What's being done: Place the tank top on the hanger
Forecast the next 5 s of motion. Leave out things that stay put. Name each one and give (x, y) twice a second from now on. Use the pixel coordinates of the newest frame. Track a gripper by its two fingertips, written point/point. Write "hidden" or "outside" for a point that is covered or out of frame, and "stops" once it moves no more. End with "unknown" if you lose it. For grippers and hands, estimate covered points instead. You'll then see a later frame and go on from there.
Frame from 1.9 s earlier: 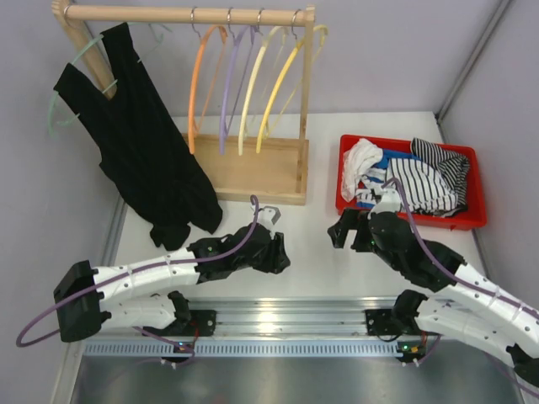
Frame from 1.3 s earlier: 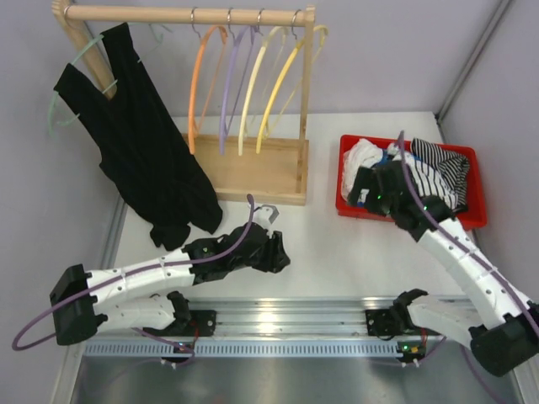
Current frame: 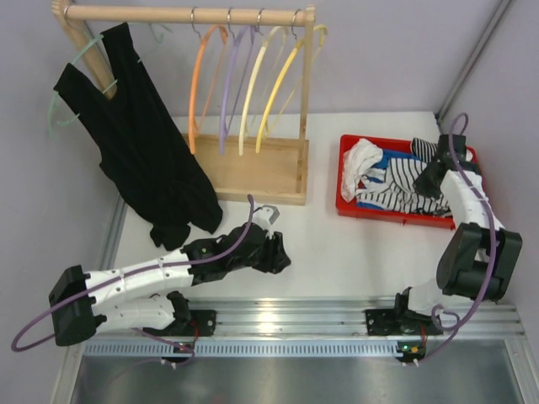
white tank top with black stripes: (408, 189) (379, 167) (338, 200) (320, 235) (315, 246) (316, 246) (311, 249) (303, 256) (294, 266) stops
robot's left gripper: (278, 258)/(289, 261) (280, 244)/(292, 248) (261, 228)/(273, 231) (242, 234)/(254, 235) (264, 251)/(276, 254) (270, 254)/(282, 257) (270, 253)/(282, 256) (249, 244)/(261, 244) (245, 263)/(259, 261) (270, 263)/(283, 262) (282, 261)/(295, 260)
robot's right gripper: (418, 193)/(418, 193) (434, 101)/(434, 102) (332, 158)/(333, 158) (284, 263)/(294, 260) (352, 211)/(374, 219) (371, 197)/(386, 205) (374, 194)/(375, 194) (308, 223)/(309, 223) (279, 267)/(290, 265) (327, 229)/(337, 231) (331, 230)/(341, 231)

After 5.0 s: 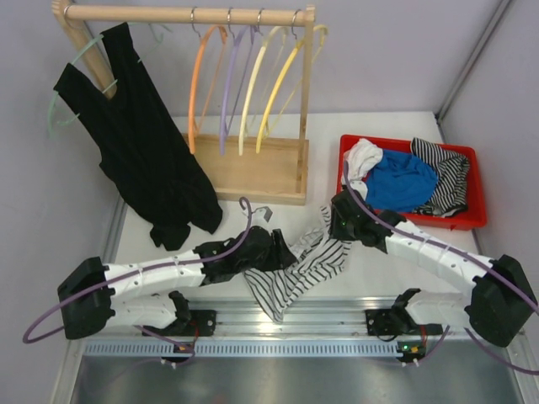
white tank top with black stripes: (296, 268) (296, 268) (297, 268) (305, 236) (312, 205) (312, 232) (309, 253) (306, 257) stops
robot's left gripper: (283, 260)/(295, 259) (282, 265)/(295, 262) (286, 267)/(295, 265) (286, 251)/(286, 251) (272, 188)/(272, 188) (256, 214)/(256, 214) (261, 277)/(266, 278) (258, 270)/(262, 271) (260, 256)/(266, 258) (224, 122)/(237, 125) (168, 59)/(192, 55)
robot's right gripper: (331, 231)/(340, 231) (328, 230)/(337, 230) (332, 236)/(338, 236) (334, 229)/(335, 229) (337, 155)/(337, 155) (328, 202)/(328, 202) (319, 282)/(321, 282) (306, 263)/(321, 262) (328, 243)/(342, 243) (326, 243)/(340, 242) (324, 243)/(336, 241)

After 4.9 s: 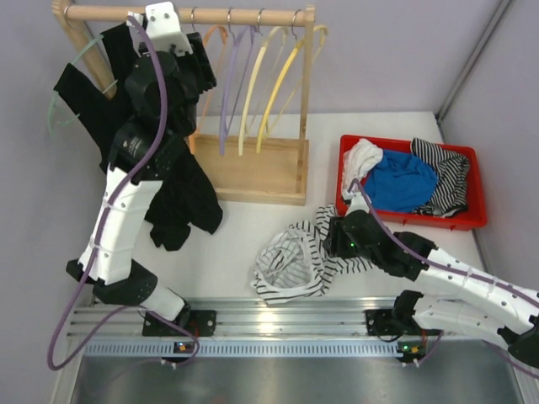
orange hanger: (205, 82) (205, 82) (205, 82) (205, 82) (205, 82) (205, 81) (204, 80) (197, 78) (190, 80) (182, 90) (191, 148)
robot's left gripper: (176, 58)/(201, 53) (165, 66)/(186, 64) (183, 78)/(201, 77) (185, 83)/(201, 83) (186, 84)/(199, 84) (192, 87)/(202, 87) (196, 86)/(199, 86) (191, 84)/(195, 84) (183, 81)/(187, 81) (174, 94)/(178, 94) (177, 150)/(181, 150)

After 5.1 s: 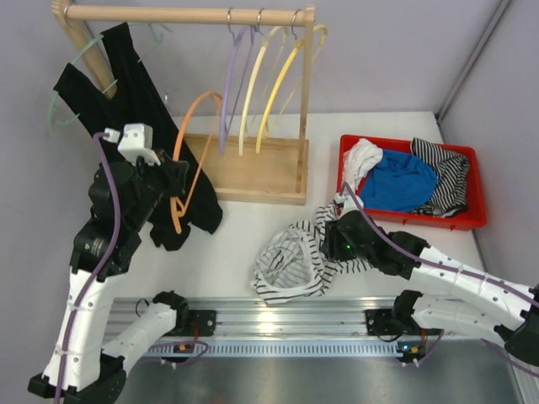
white tank top with black stripes: (304, 257) (304, 257) (304, 257) (304, 257) (304, 257) (306, 256) (309, 254) (310, 255) (312, 252) (312, 251) (318, 255)
orange hanger: (192, 157) (210, 195) (225, 222) (232, 233) (234, 234) (239, 234) (245, 239) (247, 251) (255, 248) (269, 241) (298, 246)
robot's left gripper: (183, 163)/(186, 163) (213, 224)/(215, 225) (213, 239)/(216, 239) (214, 240)/(216, 241) (215, 241)/(218, 242) (219, 239)/(222, 240) (223, 244)/(225, 245) (226, 255)/(228, 257) (235, 249)/(237, 250) (251, 244)/(252, 245) (278, 245)/(280, 247)
robot's right gripper: (323, 248)/(334, 245) (327, 243)/(335, 241) (311, 257)/(317, 256) (307, 256)/(314, 254) (310, 258)/(315, 256) (322, 249)/(323, 248) (329, 235)/(330, 235) (327, 229)/(328, 229) (326, 221)/(326, 221) stops

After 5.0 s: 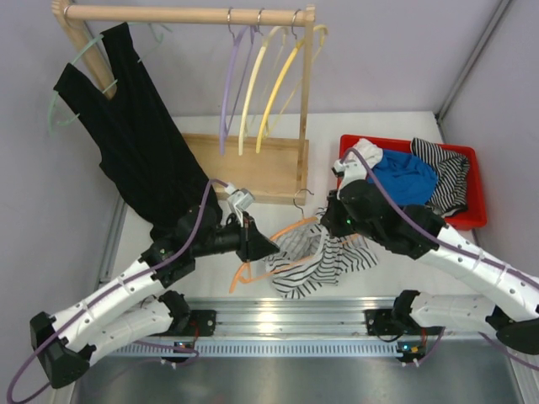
orange hanger: (297, 246) (306, 243) (314, 244) (318, 247) (323, 250) (323, 246) (322, 245) (324, 252) stops
robot's left gripper: (278, 247)/(279, 248) (286, 239)/(288, 241) (296, 246)/(297, 247) (303, 249)/(305, 251) (307, 250)/(308, 252) (296, 232)/(304, 237) (277, 223)/(289, 226) (251, 231)/(265, 230) (262, 244)/(275, 244) (271, 250)/(281, 250) (274, 244)/(284, 244)
robot's right gripper: (322, 220)/(323, 220) (329, 227)/(343, 224) (317, 219)/(334, 213) (314, 221)/(328, 214) (327, 222)/(330, 220) (330, 217)/(334, 216) (331, 218)/(334, 217) (331, 223)/(334, 221) (333, 226)/(336, 225) stops

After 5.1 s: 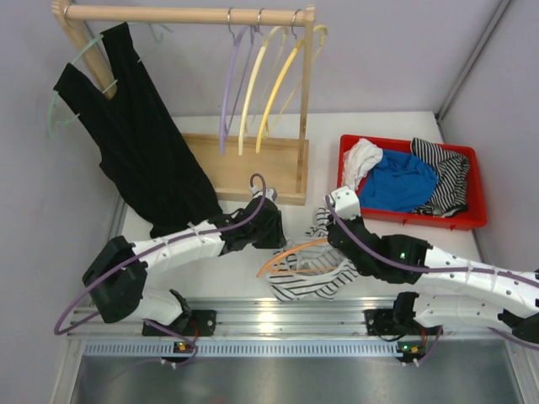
white tank top with black stripes: (315, 262) (315, 262) (314, 262) (313, 262) (312, 262) (310, 262) (310, 262) (312, 262) (312, 259) (316, 247) (314, 232)
orange hanger: (327, 255) (327, 255) (330, 251) (330, 248) (328, 246) (328, 245) (321, 242) (311, 240) (311, 237) (314, 224) (322, 197)
robot's left gripper: (275, 242)/(284, 242) (274, 245)/(280, 246) (273, 246)/(273, 246) (267, 248)/(267, 248) (264, 248)/(264, 248) (269, 237)/(269, 237) (276, 236)/(276, 236) (274, 235)/(289, 240) (259, 227)/(274, 234) (254, 202)/(270, 216) (244, 174)/(262, 195)
robot's right gripper: (337, 225)/(340, 224) (337, 226)/(340, 224) (344, 223)/(347, 222) (351, 219)/(354, 219) (352, 219)/(356, 218) (346, 220)/(349, 219) (333, 215)/(336, 214) (322, 216)/(325, 215) (321, 217)/(325, 216) (320, 192)/(324, 191) (319, 158)/(323, 156)

